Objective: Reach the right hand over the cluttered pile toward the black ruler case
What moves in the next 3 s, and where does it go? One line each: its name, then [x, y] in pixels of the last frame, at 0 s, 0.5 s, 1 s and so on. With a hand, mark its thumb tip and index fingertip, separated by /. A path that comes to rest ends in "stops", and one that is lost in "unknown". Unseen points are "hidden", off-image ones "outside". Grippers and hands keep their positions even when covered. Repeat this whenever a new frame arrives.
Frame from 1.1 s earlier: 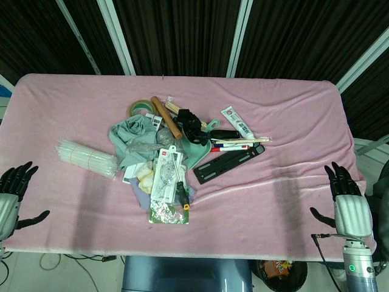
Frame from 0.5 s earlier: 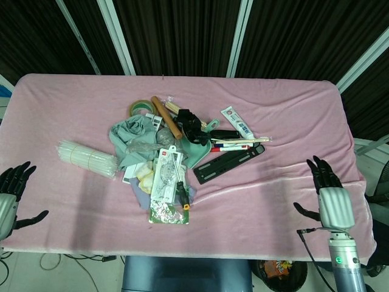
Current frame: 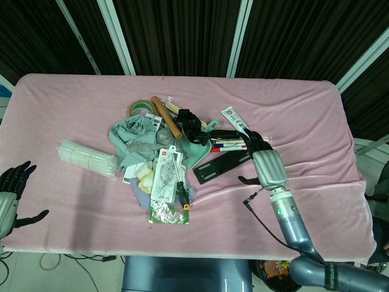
black strap bundle: [192, 127] [192, 127] [192, 127] [192, 127] [193, 131] [197, 169] [187, 189]
right hand: [238, 177]/[238, 133] [207, 136]/[216, 117] [199, 137]/[206, 116] [196, 139]/[198, 125] [197, 143]/[197, 129] [211, 169]/[212, 158] [205, 191]/[207, 176]

